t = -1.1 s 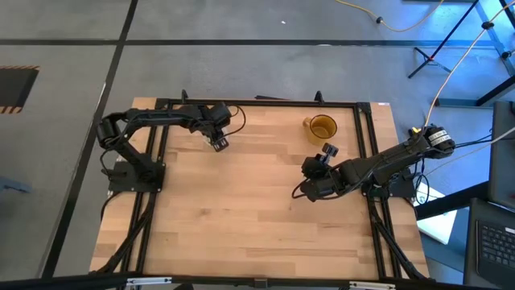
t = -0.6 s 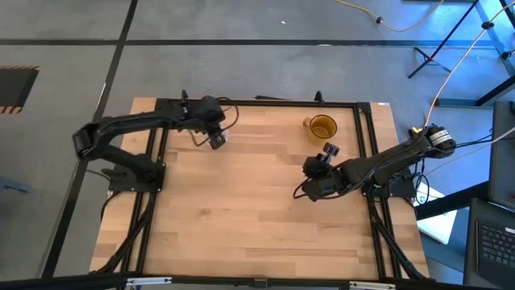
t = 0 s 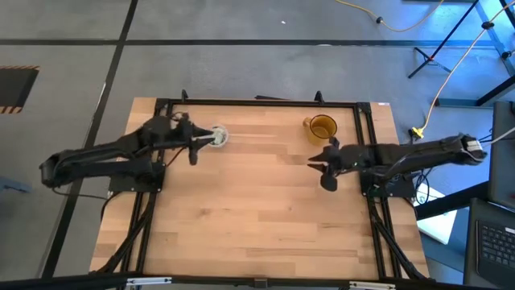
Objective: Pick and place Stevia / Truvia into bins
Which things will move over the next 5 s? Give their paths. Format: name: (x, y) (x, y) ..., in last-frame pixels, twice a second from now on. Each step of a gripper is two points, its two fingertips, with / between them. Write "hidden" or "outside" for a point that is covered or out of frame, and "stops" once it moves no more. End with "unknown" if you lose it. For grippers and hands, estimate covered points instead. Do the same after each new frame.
robot's left gripper: (214, 133)/(216, 138) (202, 134)/(203, 139) stops
robot's right gripper: (307, 166)/(308, 161) (314, 161)/(315, 157) (320, 163)/(320, 158) (327, 163)/(327, 158) (328, 161)/(327, 157) (325, 159)/(325, 154) stops

